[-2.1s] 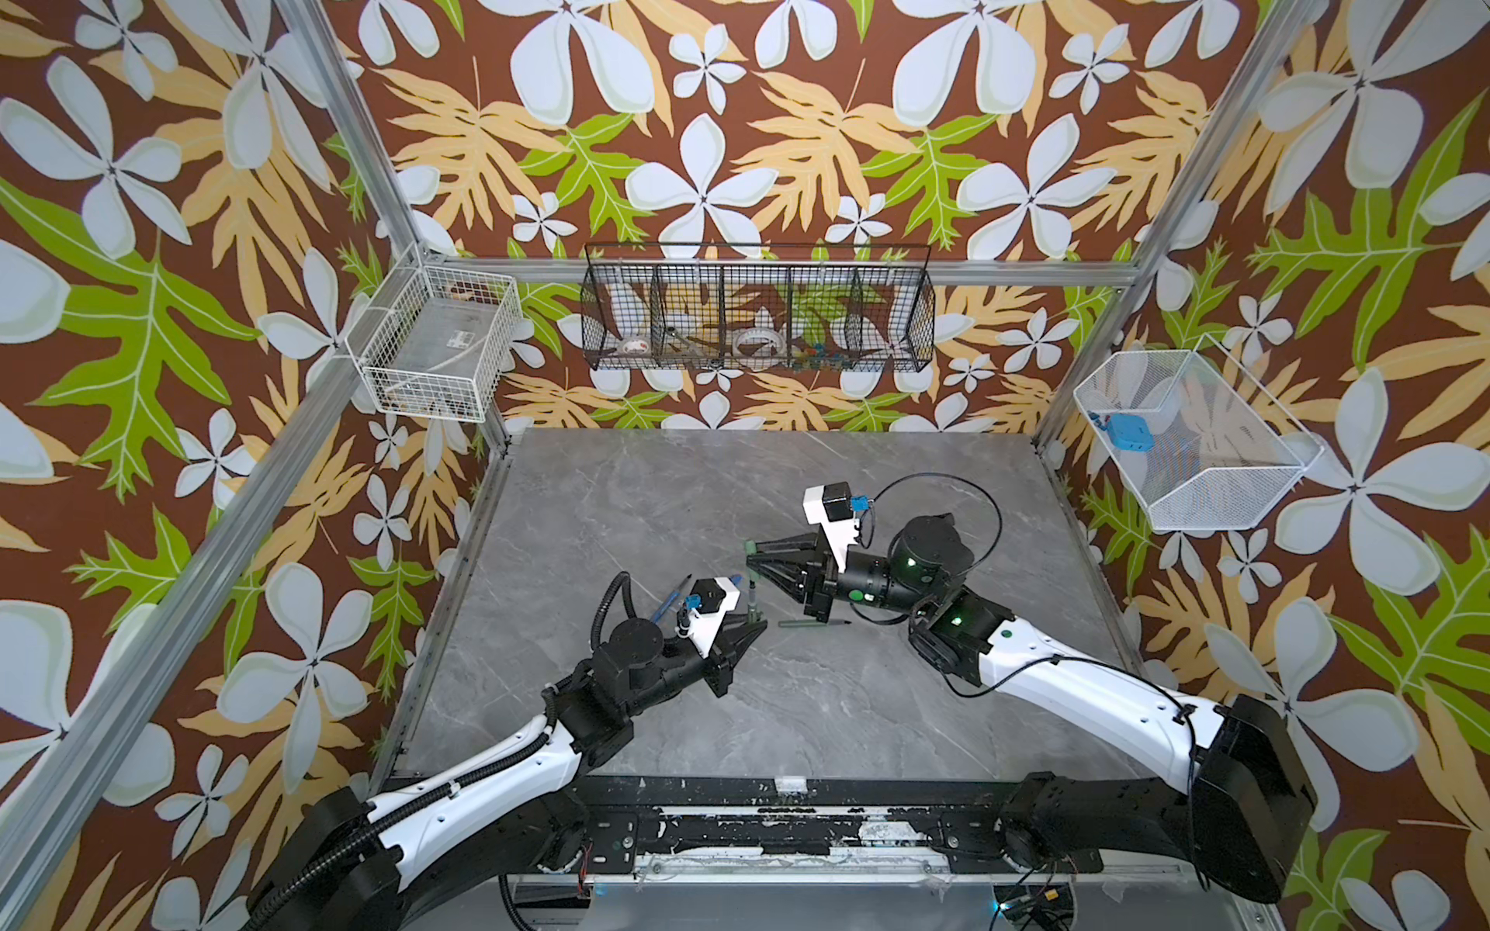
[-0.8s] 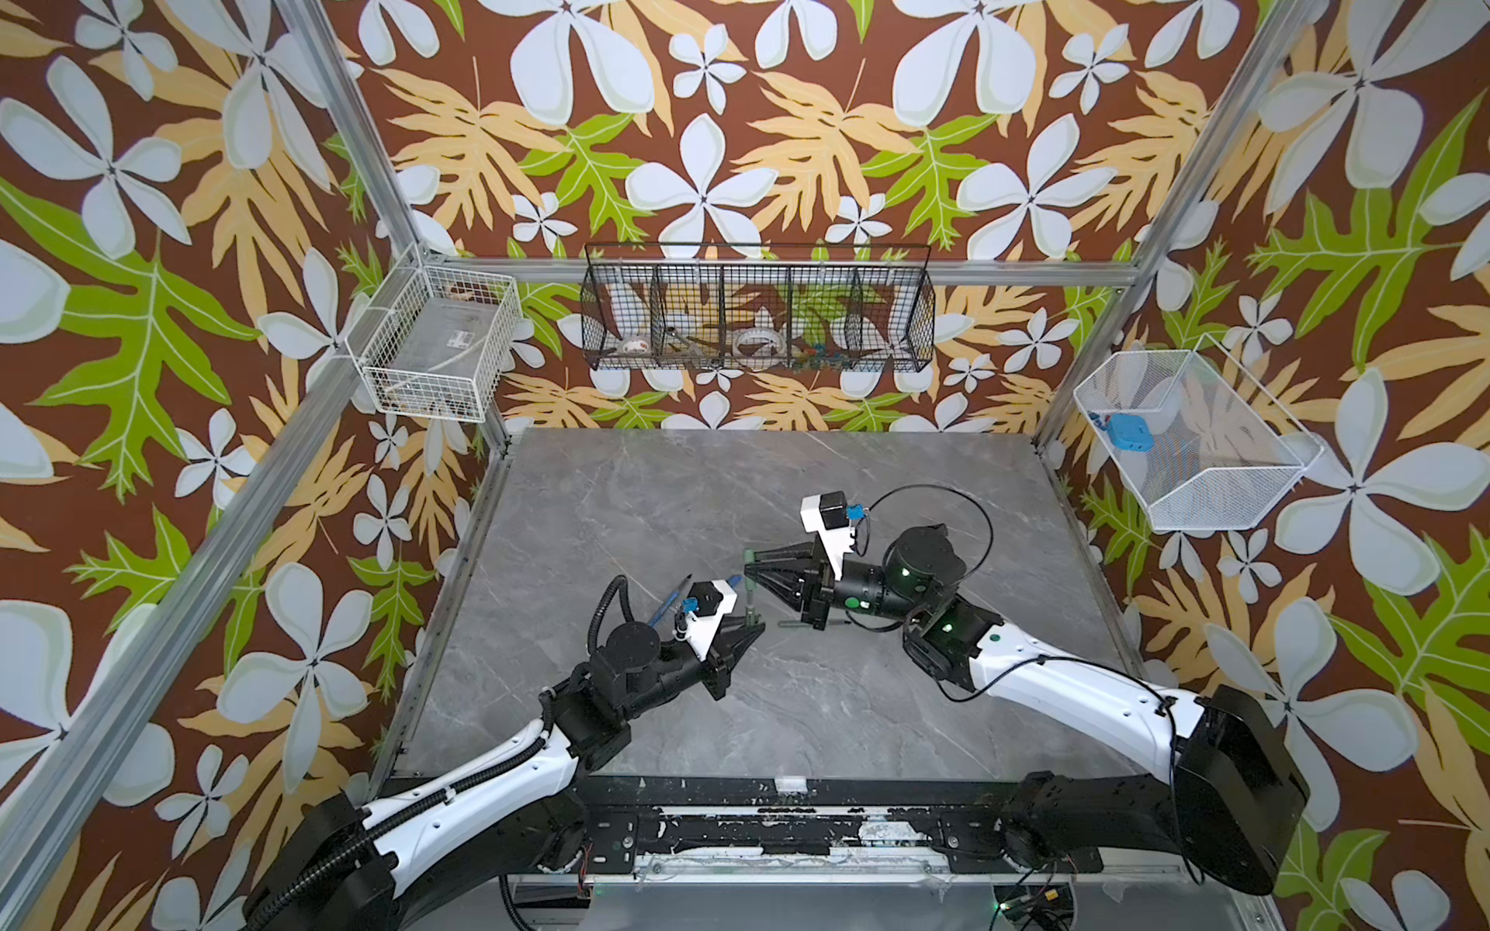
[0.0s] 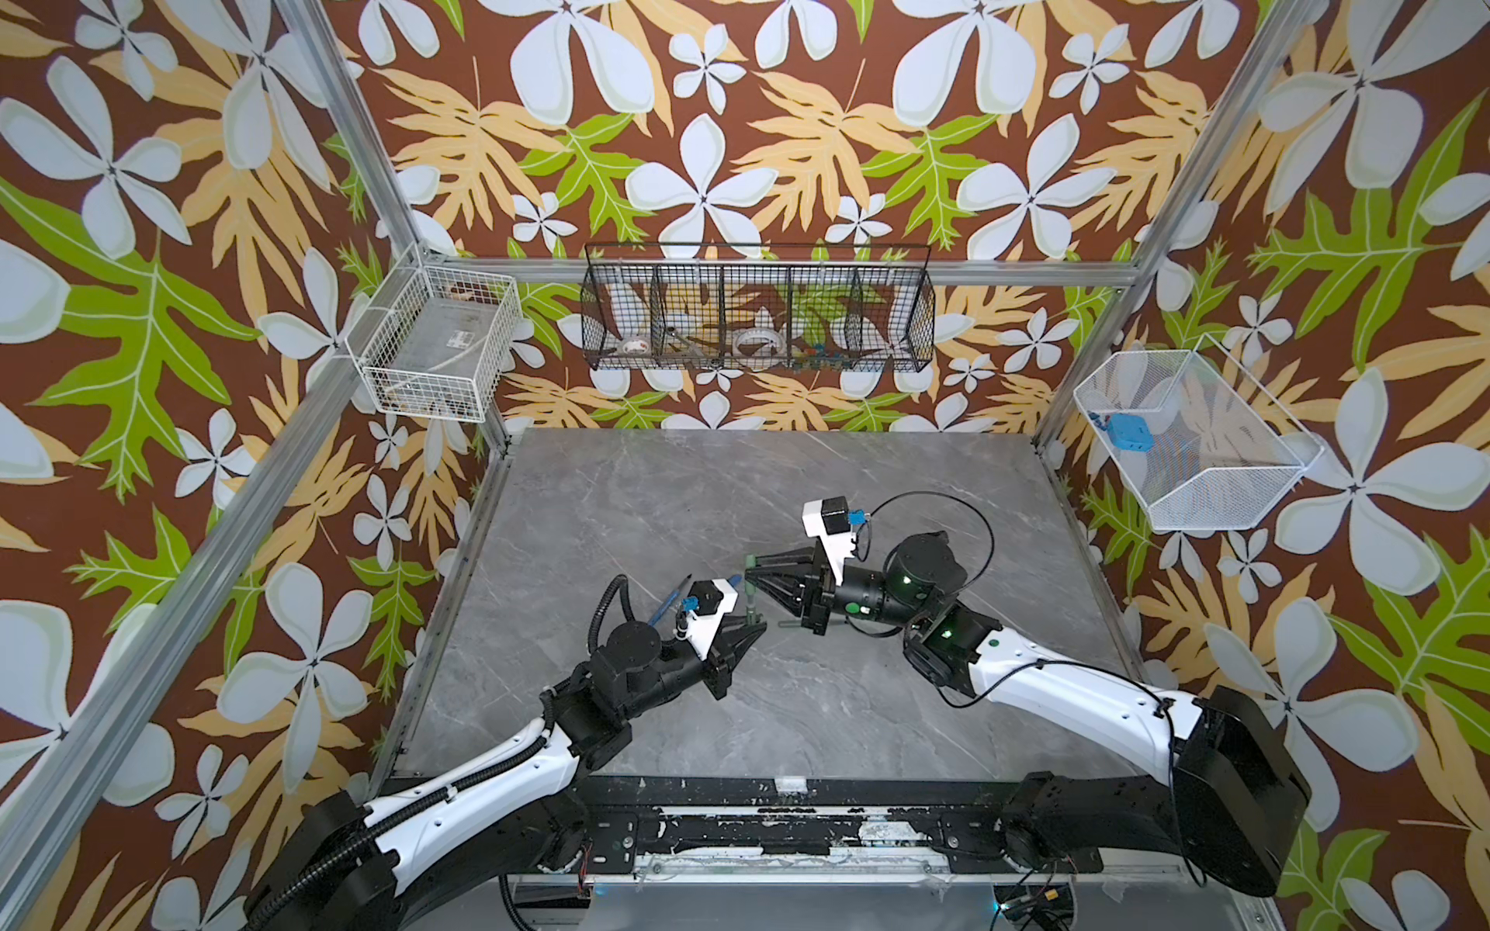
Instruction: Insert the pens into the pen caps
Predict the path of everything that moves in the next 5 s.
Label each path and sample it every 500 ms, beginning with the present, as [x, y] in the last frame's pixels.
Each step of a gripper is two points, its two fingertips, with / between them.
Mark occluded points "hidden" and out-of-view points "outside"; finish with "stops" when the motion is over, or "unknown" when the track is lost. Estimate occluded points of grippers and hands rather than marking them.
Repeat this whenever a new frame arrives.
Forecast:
green pen cap: [750, 568] [747, 573] [749, 579] [750, 582] [751, 582] [751, 580] [749, 576] [739, 575] [716, 587] [714, 588] [741, 577]
green pen: [750, 600] [747, 600] [750, 600] [752, 600] [753, 600] [753, 600] [751, 600] [740, 601] [711, 612] [710, 610] [735, 600]
robot's left gripper: [759, 620]/[764, 626] [758, 618]/[763, 624] [758, 618]/[764, 624] [761, 618]/[767, 624] [762, 618]/[767, 624] [762, 619]/[767, 625] [761, 619]/[766, 625] [746, 620]/[751, 625] [708, 628]/[715, 633] [709, 619]/[716, 624] [723, 640]/[729, 645]
robot's right gripper: [746, 573]/[748, 567] [744, 585]/[750, 569] [765, 587]/[780, 562] [769, 580]/[788, 557] [750, 578]/[766, 553] [743, 578]/[754, 557] [745, 573]/[748, 567] [737, 578]/[738, 575] [711, 596]/[711, 593] [712, 596]/[713, 594] [732, 607]/[732, 605]

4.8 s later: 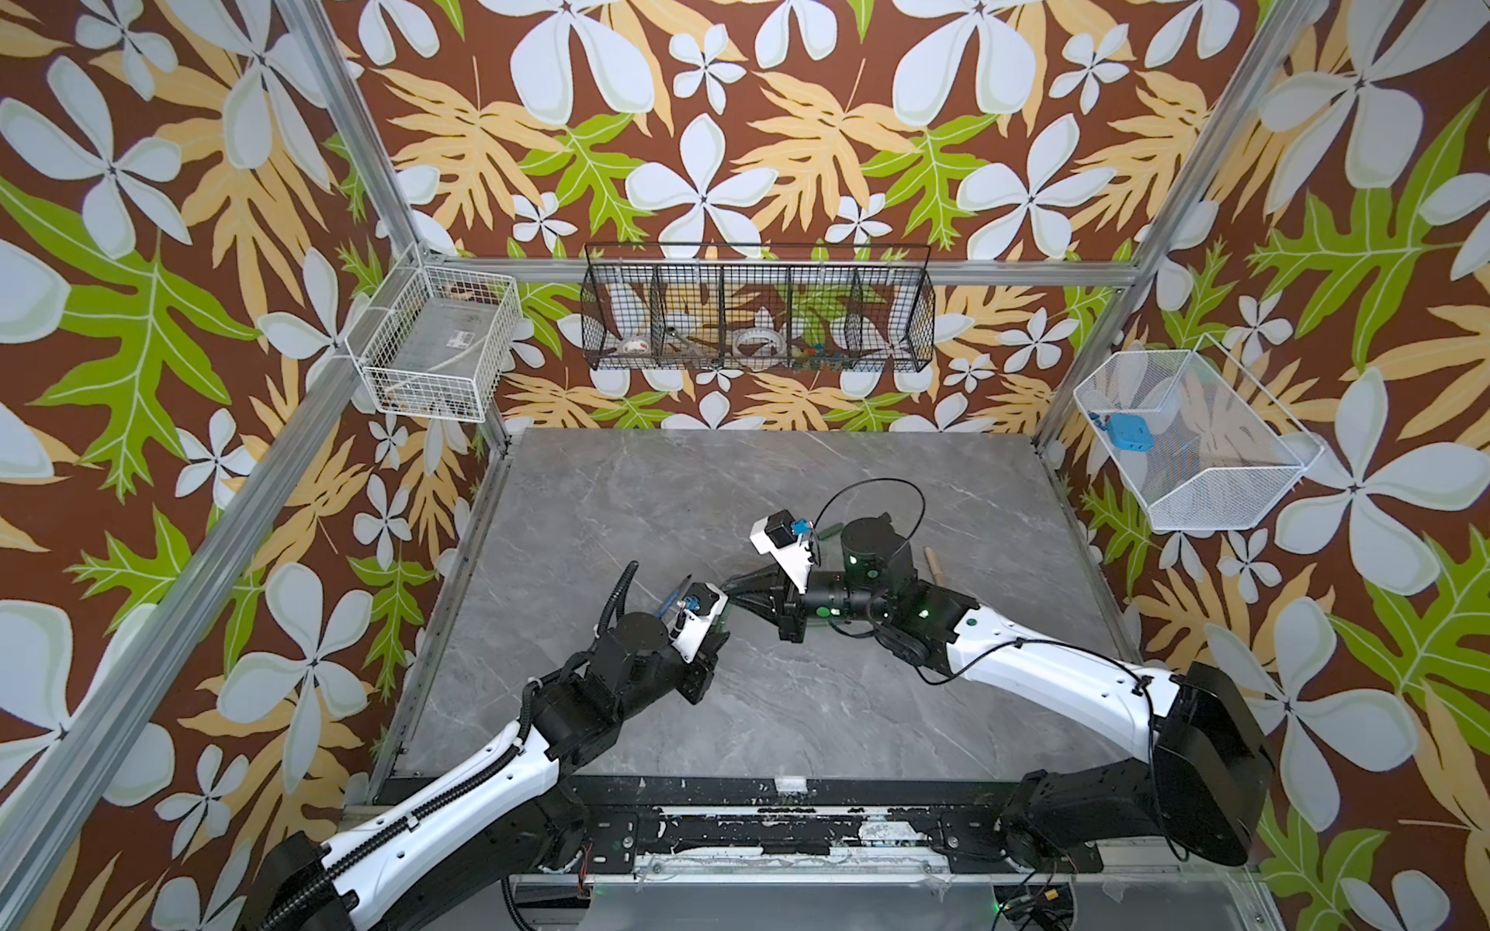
green pen cap: [726, 591] [764, 556] [779, 566] [779, 575] [781, 575] [784, 569] [789, 557] [785, 557] [778, 559] [799, 555] [862, 541]
green pen: [717, 612] [761, 582] [779, 590] [779, 599] [781, 600] [784, 596] [786, 584] [779, 583] [768, 585] [788, 584] [856, 570]
robot's left gripper: [720, 626]/[726, 631] [763, 599]/[768, 605] [789, 612]/[793, 619] [790, 623]/[793, 629] [793, 625]/[796, 632] [795, 620]/[798, 627] [787, 592]/[790, 599] [778, 601]/[781, 607] [774, 590]/[777, 596] [742, 544]/[761, 578] [699, 546]/[740, 574]
robot's right gripper: [726, 603]/[727, 600] [762, 556]/[763, 554] [789, 561]/[802, 537] [789, 578]/[799, 551] [774, 578]/[778, 552] [773, 575]/[774, 572] [784, 561]/[784, 559] [773, 573]/[773, 571] [772, 562]/[773, 560] [784, 571]/[785, 569] [862, 523]/[864, 522]

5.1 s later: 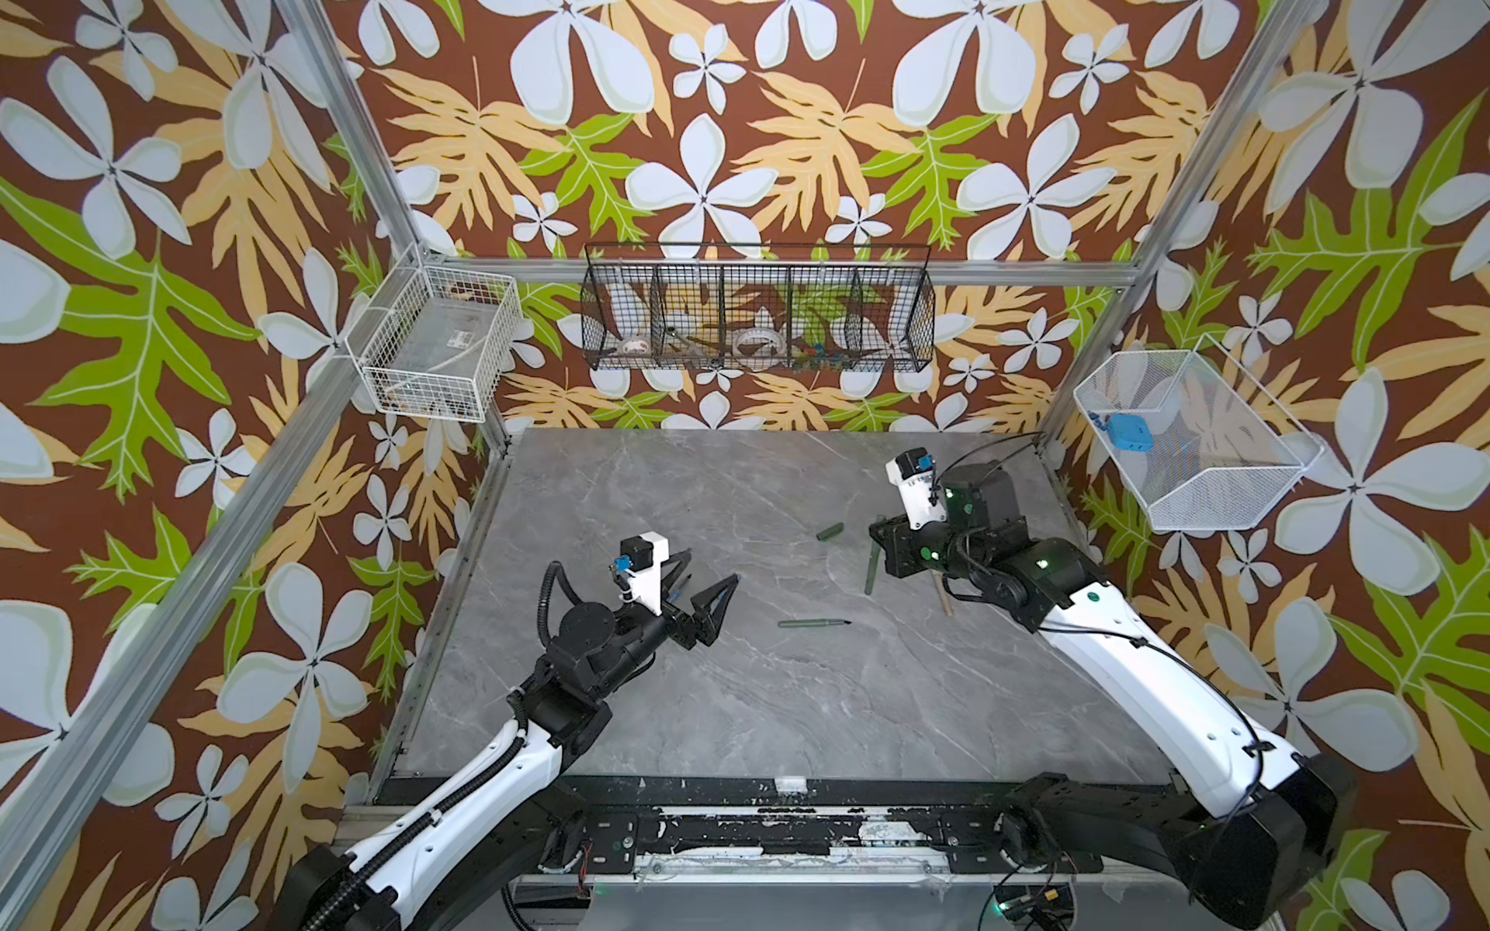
green pen cap: [878, 538] [901, 573] [901, 570] [898, 570] [894, 570] hidden hidden hidden hidden [894, 570] [894, 570]
green pen: [873, 566] [903, 600] [908, 598] [909, 598] [906, 596] [906, 596] hidden [906, 596] [906, 596] [906, 596] hidden
green pen: [815, 621] [815, 621] [815, 621] [815, 621] [815, 621] [815, 621] [815, 621] [815, 621] [815, 621] [813, 635] [822, 651]
robot's right gripper: [873, 529]/[875, 529] [897, 566]/[899, 565] [897, 566]/[899, 566] [892, 570]/[902, 569] [890, 526]/[911, 524] [860, 579]/[883, 578] [839, 587]/[863, 588] [764, 596]/[787, 590] [759, 619]/[782, 612] [761, 634]/[784, 626] [783, 646]/[806, 638]

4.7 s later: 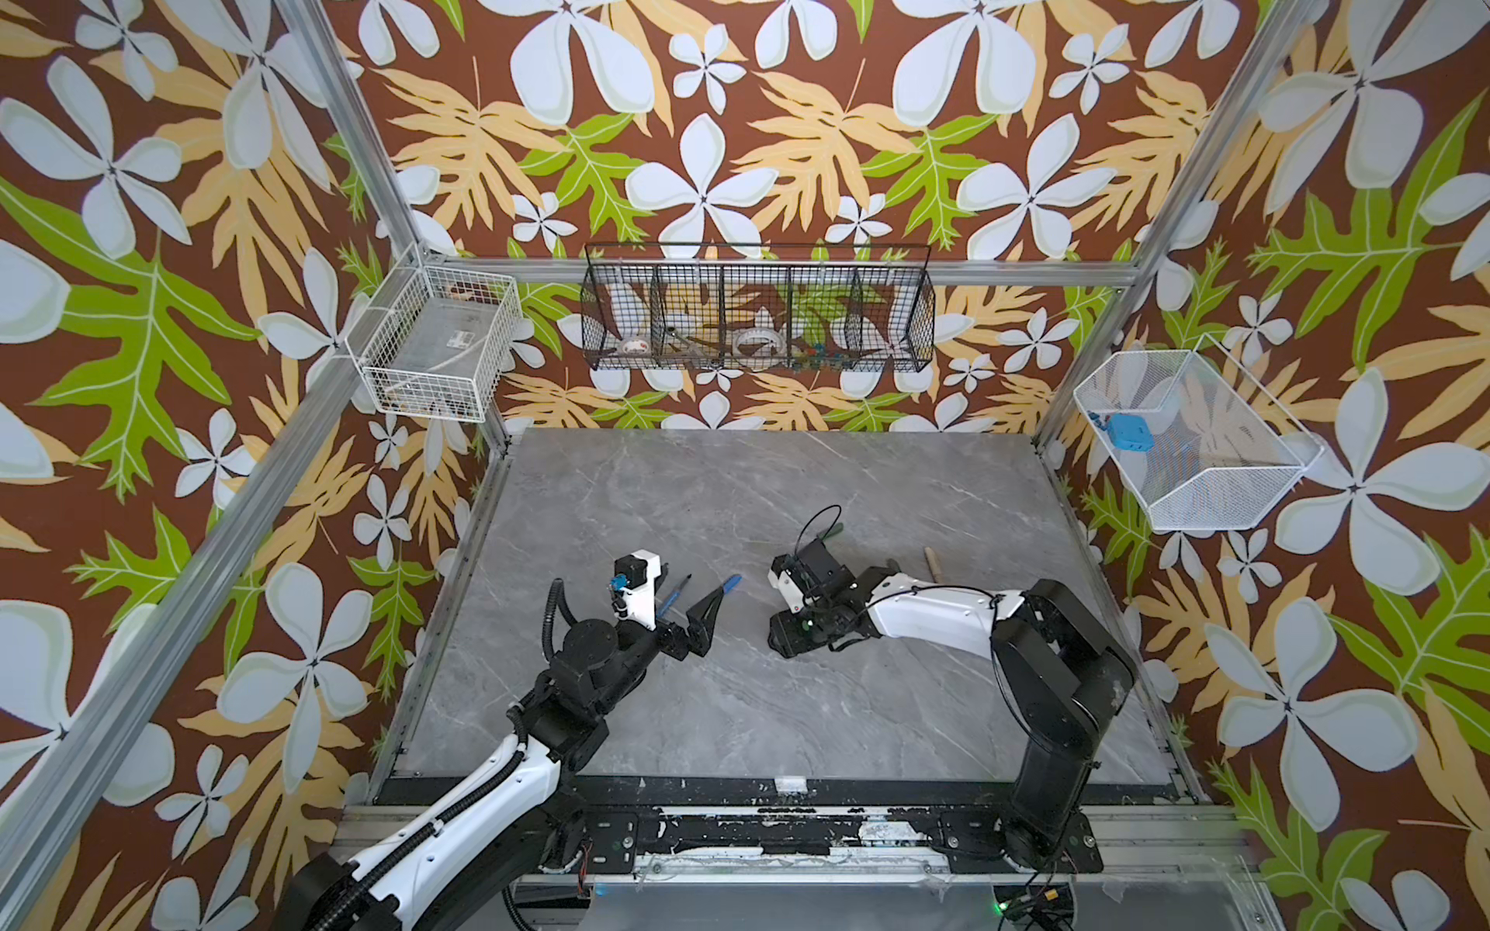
green pen: [812, 640] [829, 658] [838, 669] [836, 670] [826, 664] [809, 653] [794, 645] [787, 642] [785, 642] [785, 642] [797, 642]
robot's right gripper: [771, 644]/[794, 636] [796, 647]/[823, 639] [840, 662]/[875, 664] [835, 668]/[871, 672] [820, 644]/[853, 645] [803, 630]/[826, 626] [795, 624]/[814, 618] [794, 629]/[819, 626] [776, 631]/[801, 629] [783, 629]/[801, 626] [790, 628]/[801, 625]

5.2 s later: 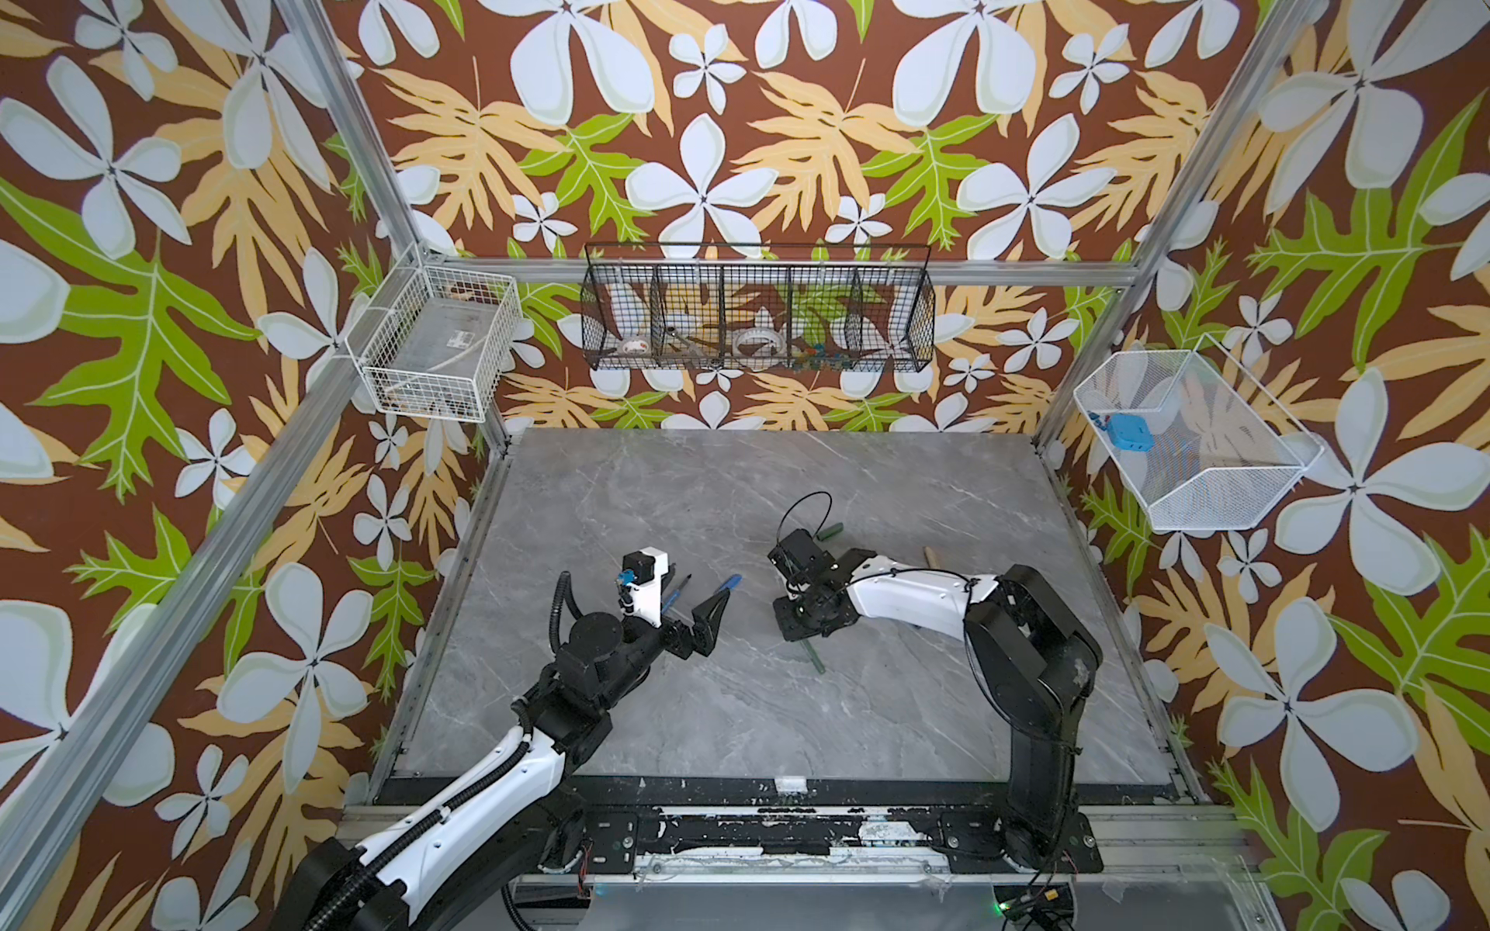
green pen: [805, 642] [805, 634] [805, 625] [791, 603] [778, 596] [771, 594] [771, 593] [771, 590] [766, 587] [755, 584] [750, 582]
robot's left gripper: [674, 569]/[726, 591] [673, 569]/[726, 591] [687, 574]/[736, 597] [741, 590]/[771, 622] [764, 603]/[782, 629] [775, 609]/[784, 624] [780, 615]/[782, 618] [780, 608]/[782, 611] [773, 607]/[776, 610] [761, 605]/[765, 608] [757, 603]/[761, 606]
robot's right gripper: [787, 628]/[803, 624] [794, 623]/[800, 621] [796, 598]/[797, 597] [785, 570]/[786, 570] [779, 568]/[779, 568] [770, 570]/[771, 570] [769, 572]/[769, 571] [771, 543]/[787, 535] [804, 501]/[833, 496] [806, 509]/[832, 502] [809, 521]/[833, 515]

